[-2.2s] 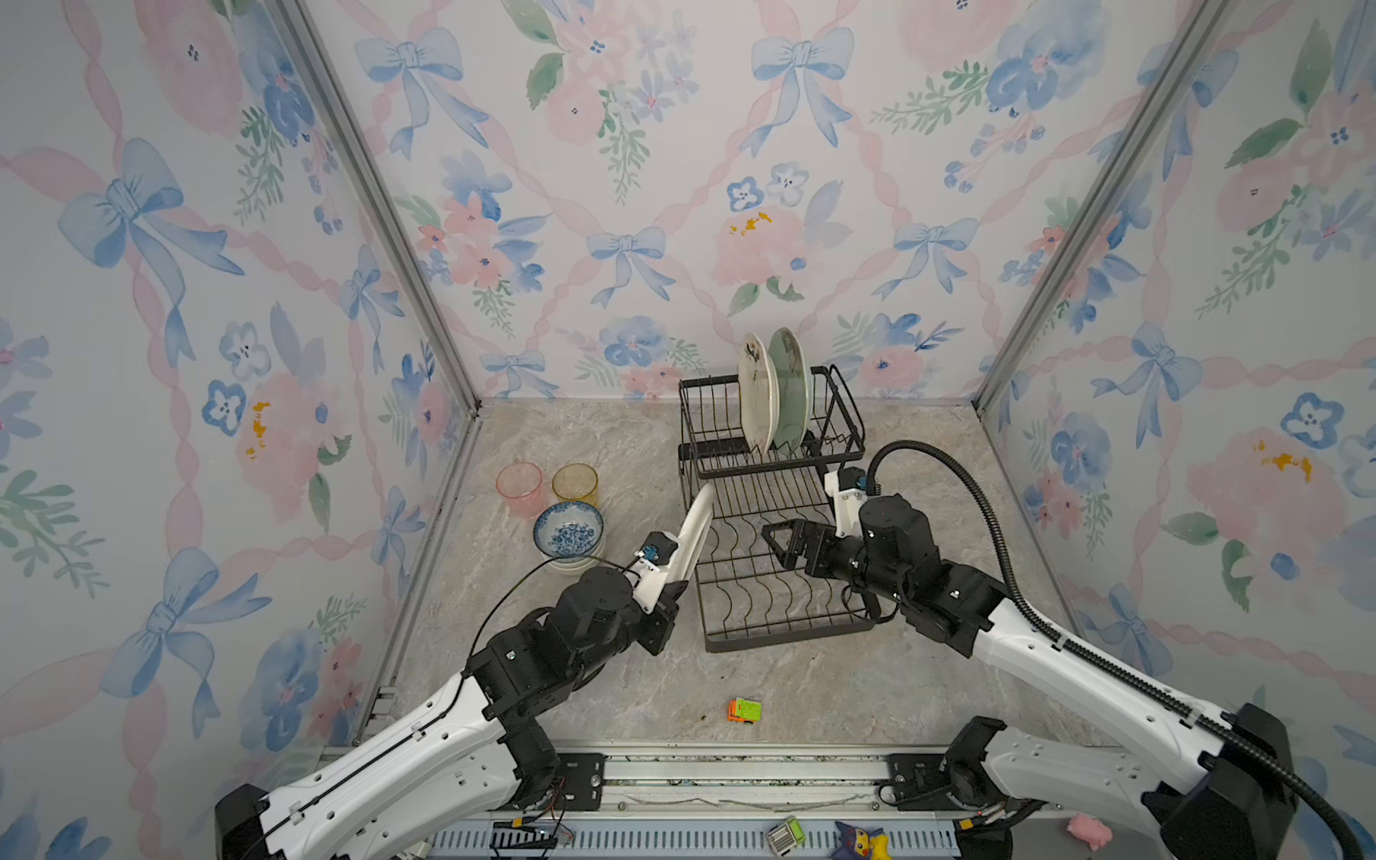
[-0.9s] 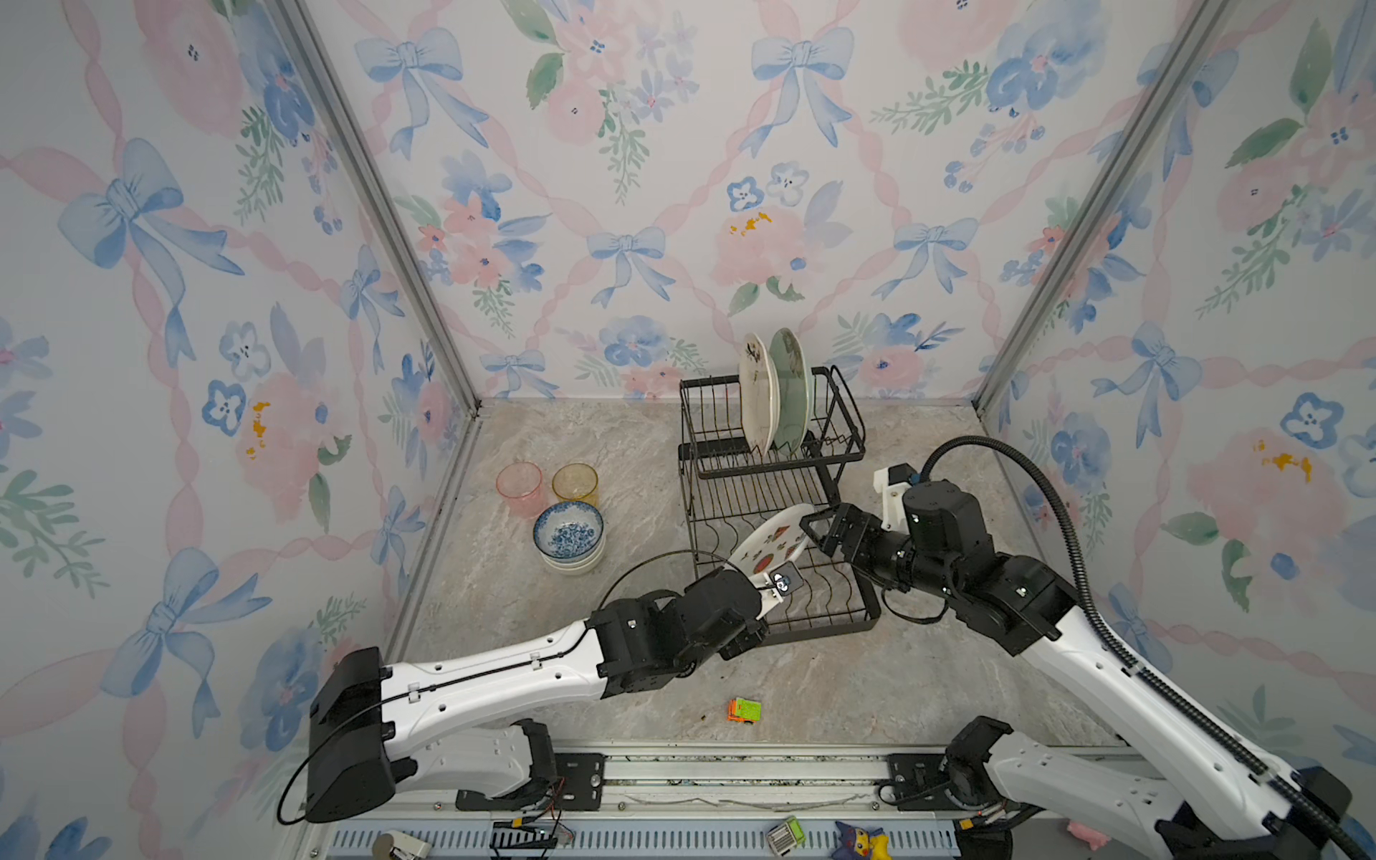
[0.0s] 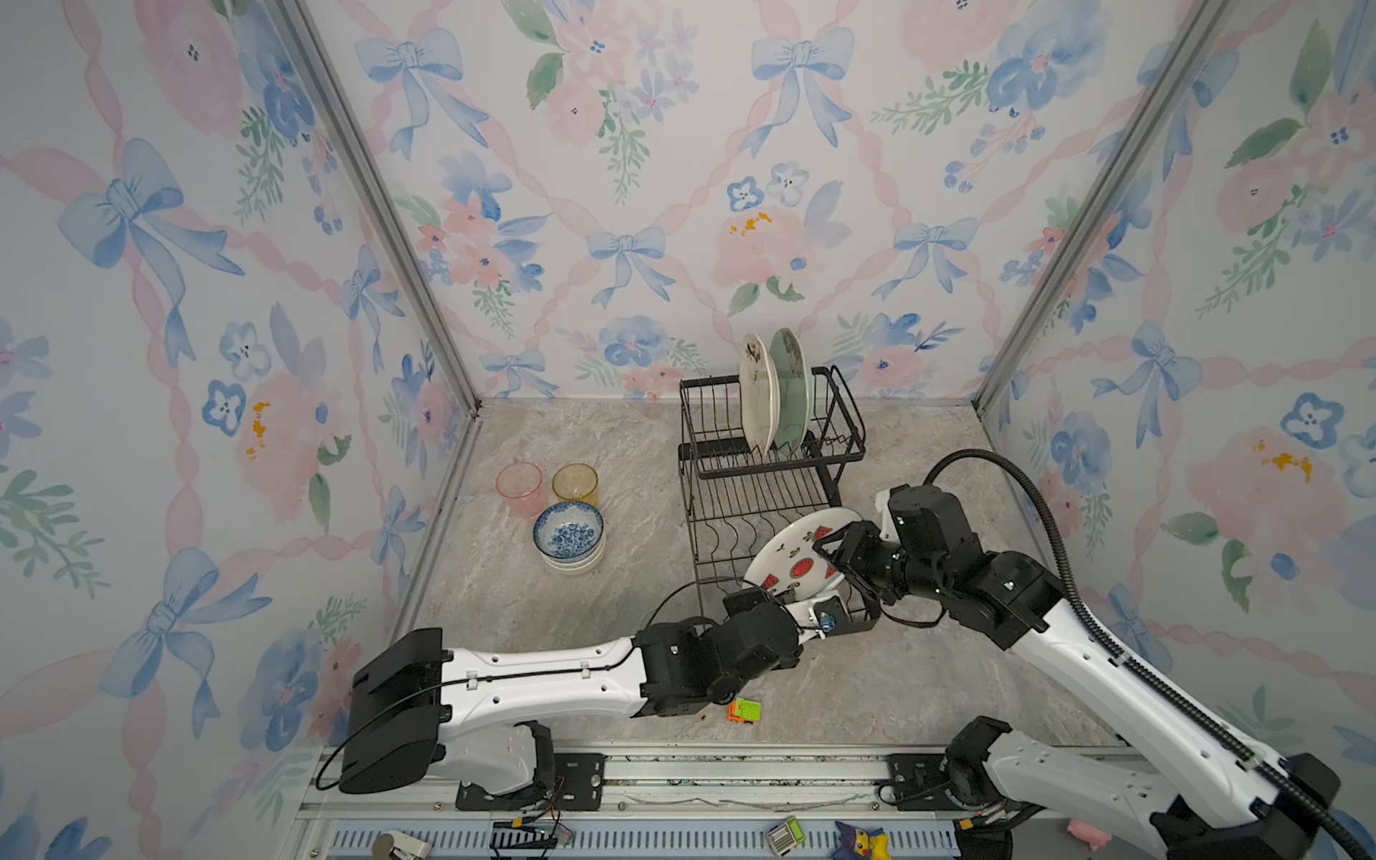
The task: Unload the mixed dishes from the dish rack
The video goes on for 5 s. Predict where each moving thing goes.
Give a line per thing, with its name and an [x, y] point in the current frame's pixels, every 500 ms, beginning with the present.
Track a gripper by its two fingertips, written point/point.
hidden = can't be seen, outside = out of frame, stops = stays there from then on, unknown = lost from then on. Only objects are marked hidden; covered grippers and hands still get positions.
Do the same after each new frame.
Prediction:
white watermelon-pattern plate: [802, 555] [793, 561] [804, 557] [824, 548] [844, 539] [871, 534] [908, 537] [945, 539] [945, 540] [936, 541] [926, 543]
robot's left gripper: [792, 592]/[795, 598] [784, 596]/[786, 602] [793, 592]/[794, 599] [793, 568]/[801, 586] [772, 537]/[805, 589] [762, 533]/[798, 584] [754, 522]/[799, 573] [747, 518]/[797, 568] stops
robot's right gripper: [816, 543]/[833, 561] [823, 558]/[827, 563] [831, 553]/[835, 559] [840, 544]/[845, 550] [855, 541]/[859, 547] [907, 537]/[911, 544] [976, 552]/[979, 559] [977, 550]/[981, 557] [969, 550]/[972, 556] [950, 556]/[961, 576] [941, 549]/[962, 591]

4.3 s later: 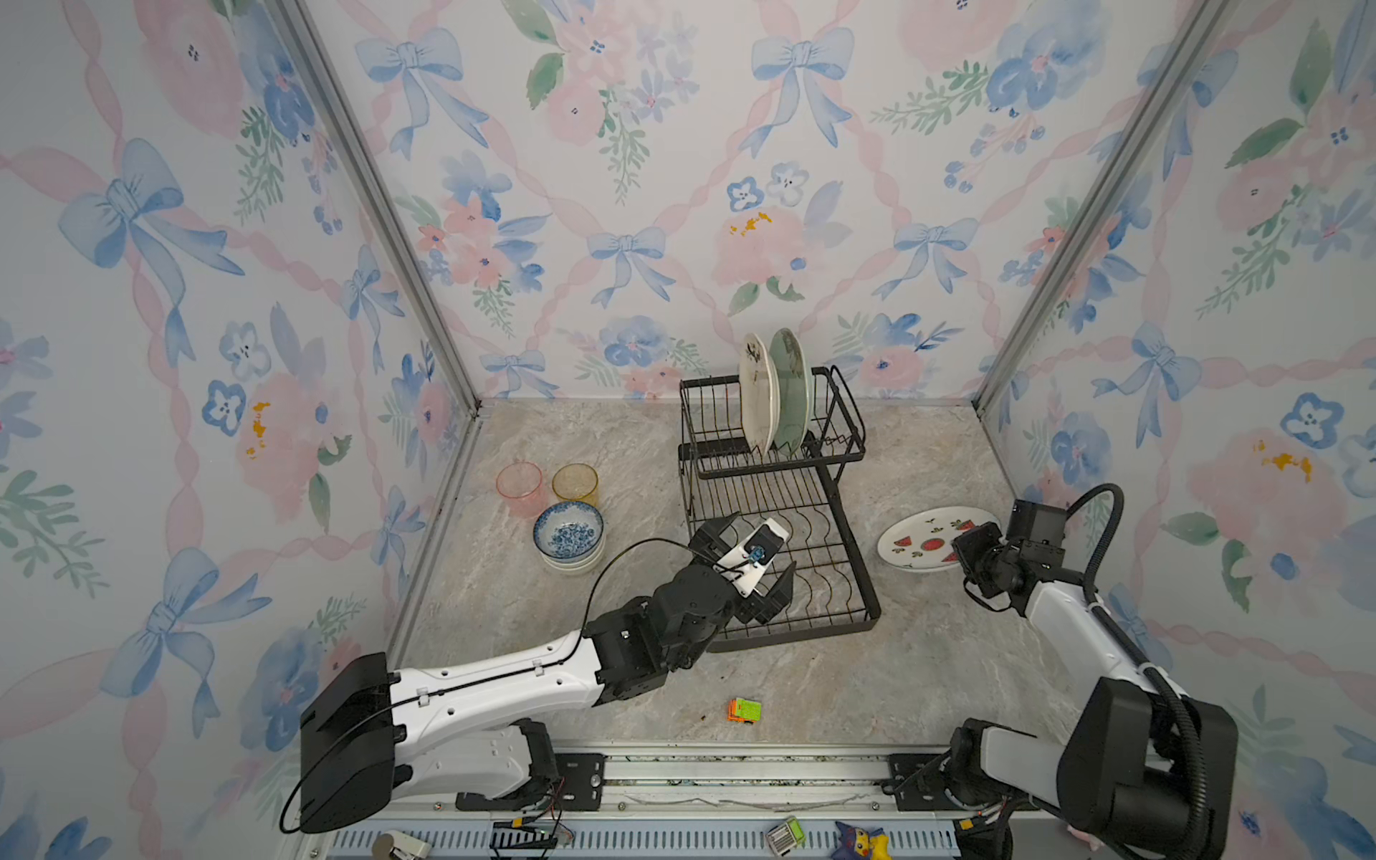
white watermelon-pattern plate: [940, 540] [930, 542] [920, 544] stops
robot's left gripper: [740, 514]/[792, 562] [737, 513]/[790, 559] [746, 505]/[803, 547] [742, 439]/[796, 459] [759, 426]/[792, 435] [765, 415]/[787, 420] [766, 404]/[781, 408] [767, 402]/[770, 403] [765, 400]/[768, 401] [759, 394]/[762, 395] [760, 390]/[763, 391]
robot's right gripper: [958, 544]/[963, 553] [944, 551]/[963, 589] [923, 525]/[952, 568] [922, 505]/[956, 541] [922, 520]/[961, 554] [923, 527]/[963, 561] stops

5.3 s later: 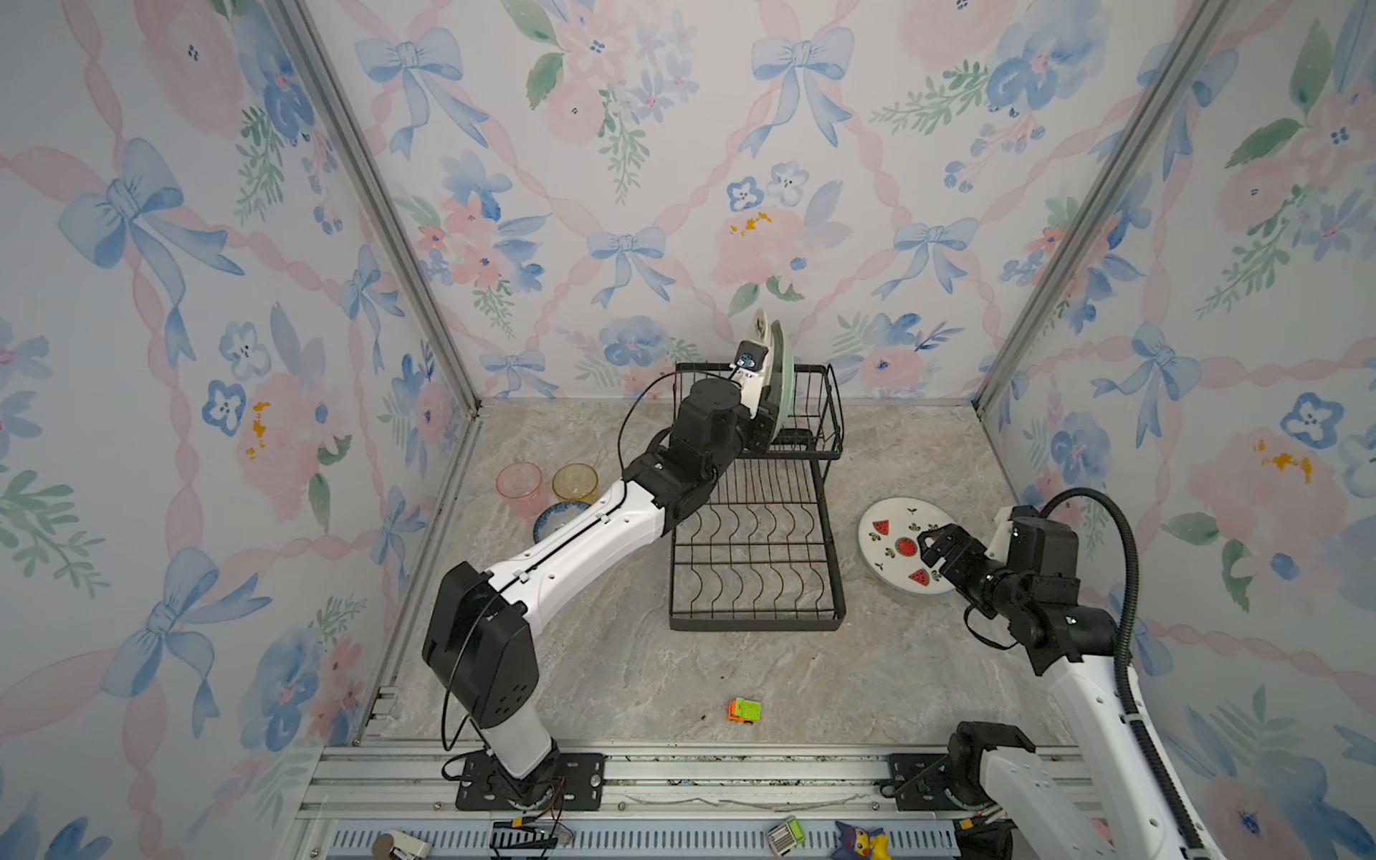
cream floral plate: [759, 370] [742, 355] [733, 363] [709, 416] [704, 477] [725, 525] [742, 530] [759, 535] [764, 537] stops
robot's left gripper: [762, 386]/[765, 387] [744, 375]/[747, 376] [734, 395]/[738, 397] [700, 474]/[703, 476] [699, 535]/[702, 537] [721, 577]/[723, 580] [745, 590]/[747, 593] [766, 579]/[768, 581] [768, 576]/[770, 579] [772, 577]/[774, 579] [753, 533]/[792, 585]
robot's right gripper: [921, 536]/[960, 572] [916, 536]/[955, 571] [905, 515]/[944, 544] [879, 514]/[918, 539] [848, 509]/[881, 534] [819, 500]/[849, 530] [786, 498]/[821, 531] [773, 520]/[798, 544] [780, 527]/[790, 538] [789, 531]/[797, 540] [799, 534]/[804, 540]

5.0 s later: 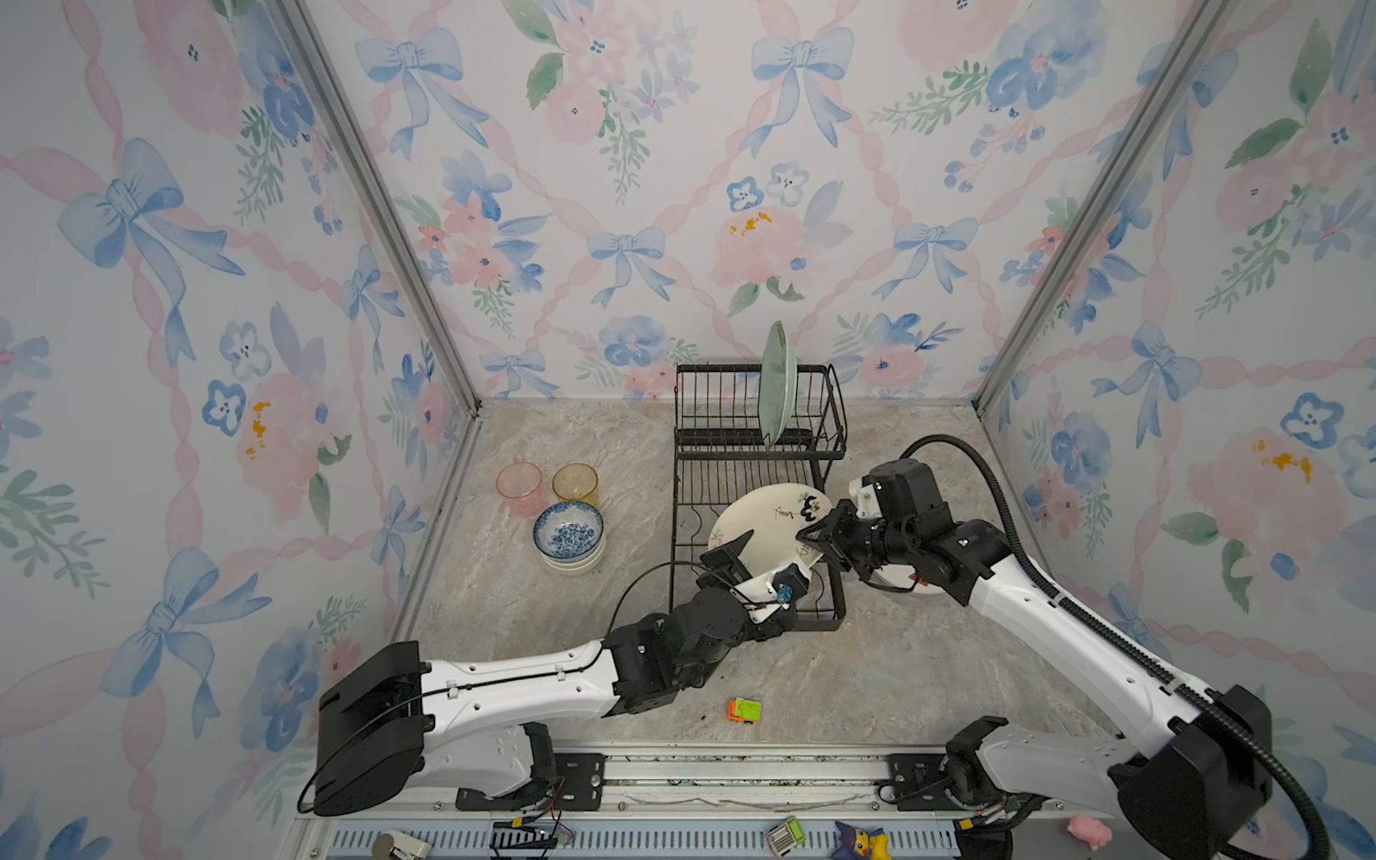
cream floral plate: [772, 531] [808, 531] [871, 542] [909, 544] [925, 538] [929, 537] [922, 541] [912, 543] stops
robot's left gripper: [753, 533]/[792, 585] [743, 530]/[788, 579] [725, 519]/[774, 564] [713, 520]/[764, 562] [710, 520]/[762, 561] [709, 519]/[762, 560] [708, 518]/[761, 558] [707, 518]/[760, 556] [704, 516]/[757, 554] [712, 511]/[769, 548] [730, 463]/[794, 494]
robot's right gripper: [798, 534]/[804, 540] [835, 537]/[839, 543] [906, 554]/[910, 562] [932, 560]/[936, 568] [946, 541]/[950, 548] [942, 545]/[945, 552] [937, 552]/[940, 559] [930, 560]/[938, 579] [928, 552]/[949, 596] [933, 544]/[957, 591] [918, 508]/[950, 551]

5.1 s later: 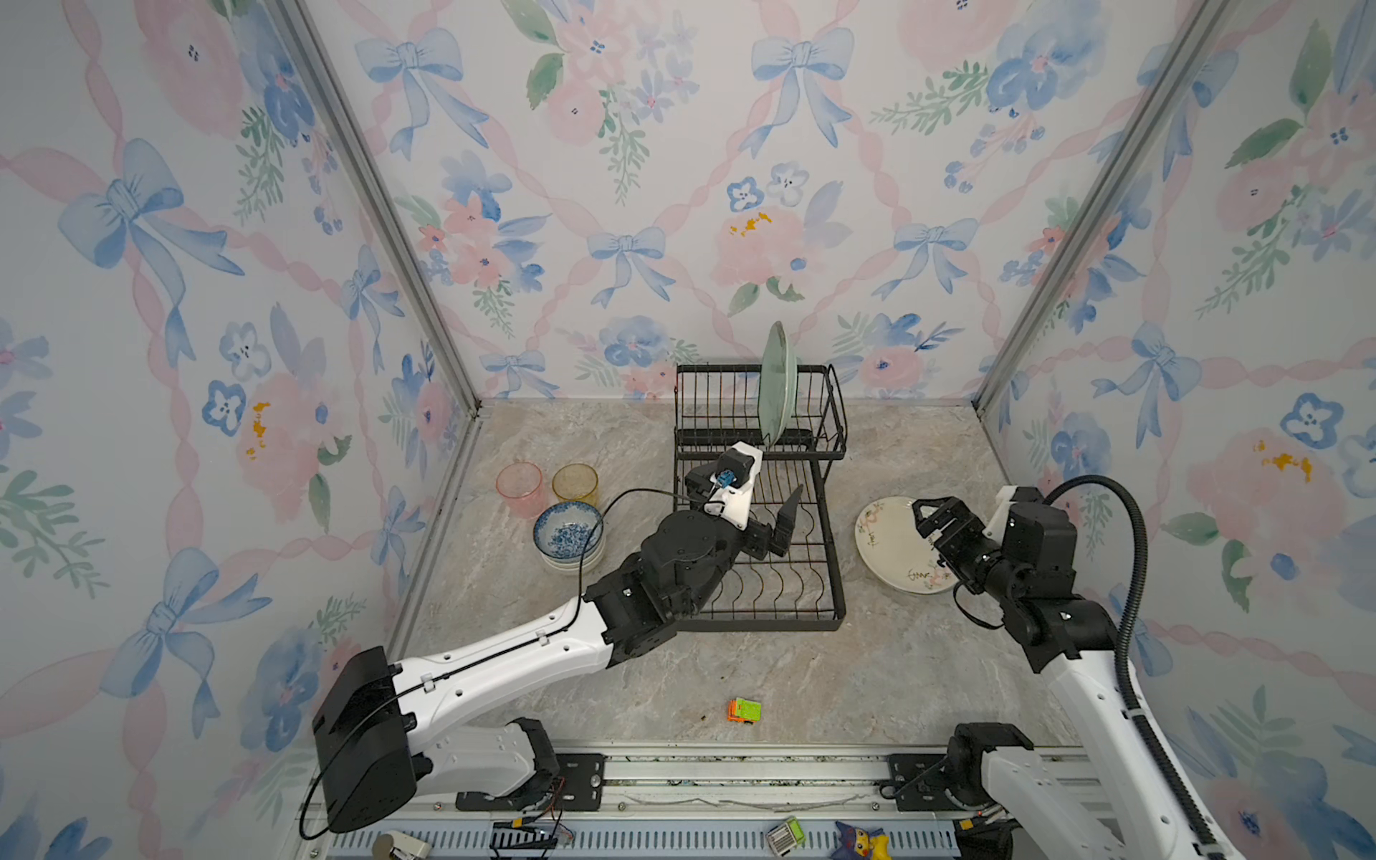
robot's left gripper: [735, 456]/[800, 487] [752, 422]/[814, 450] [751, 399]/[808, 421] [764, 391]/[808, 407] [769, 391]/[802, 401] [774, 388]/[798, 396] [778, 388]/[794, 394] [783, 390]/[788, 392] [782, 390]/[787, 392] [775, 385]/[781, 387] [778, 374]/[784, 376]

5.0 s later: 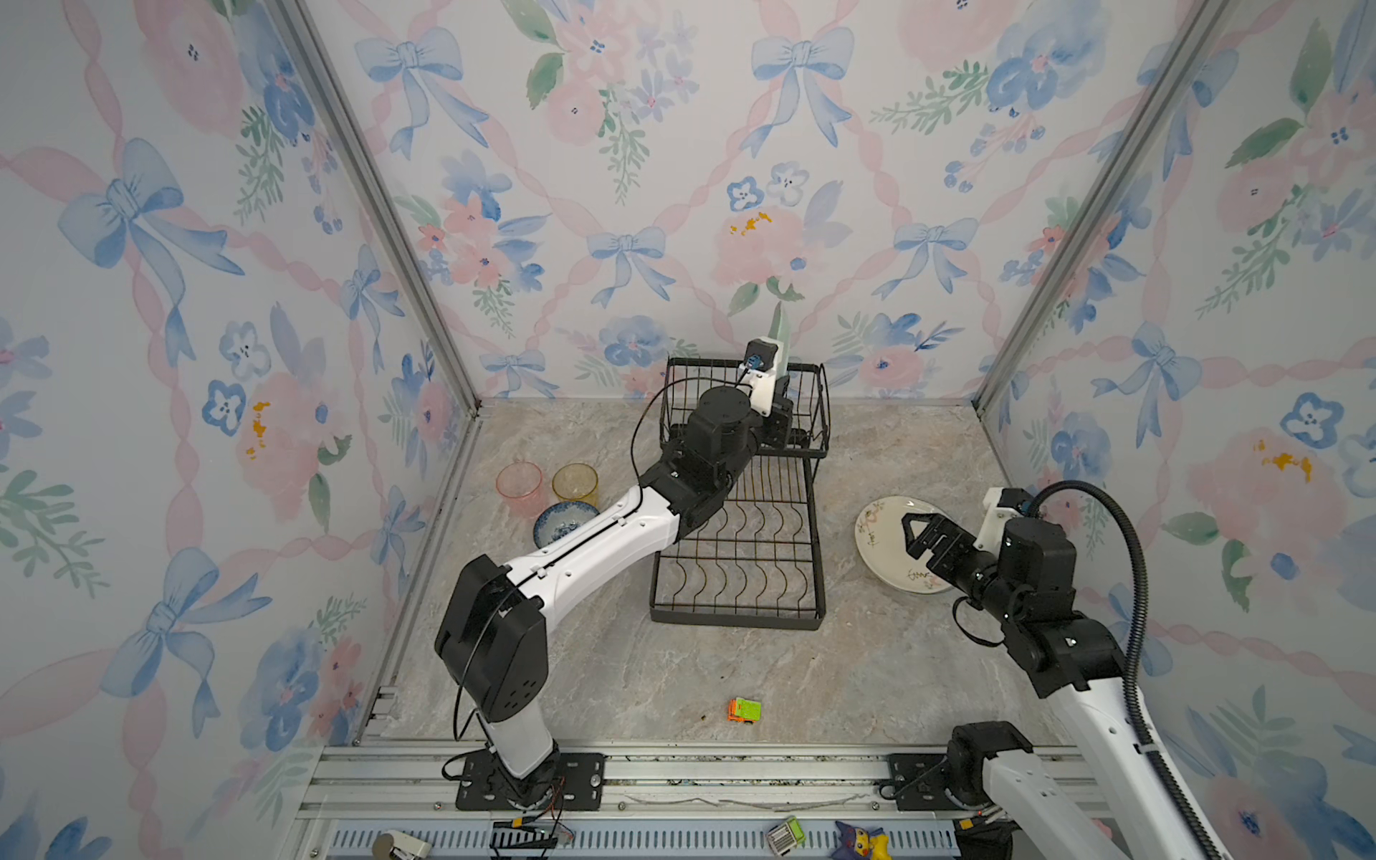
pale green plate: [776, 361] [758, 352] [744, 383] [719, 454] [732, 515] [754, 542] [767, 545] [771, 543] [770, 542] [778, 542] [806, 543]
robot's left gripper: [778, 374]/[784, 376] [762, 363]/[767, 365] [748, 402]/[753, 405] [715, 480]/[720, 484] [731, 550]/[735, 555] [756, 574]/[759, 579] [790, 573]/[792, 578] [796, 566]/[798, 571] [798, 566]/[801, 571] [799, 571]/[801, 576] [779, 527]/[820, 586]
robot's right gripper: [905, 518]/[947, 545] [906, 516]/[949, 543] [881, 508]/[923, 531] [852, 494]/[889, 517] [837, 490]/[871, 517] [816, 495]/[850, 530] [789, 514]/[821, 550] [799, 524]/[815, 543] [797, 529]/[805, 540] [799, 534]/[805, 542] [814, 537]/[819, 544]

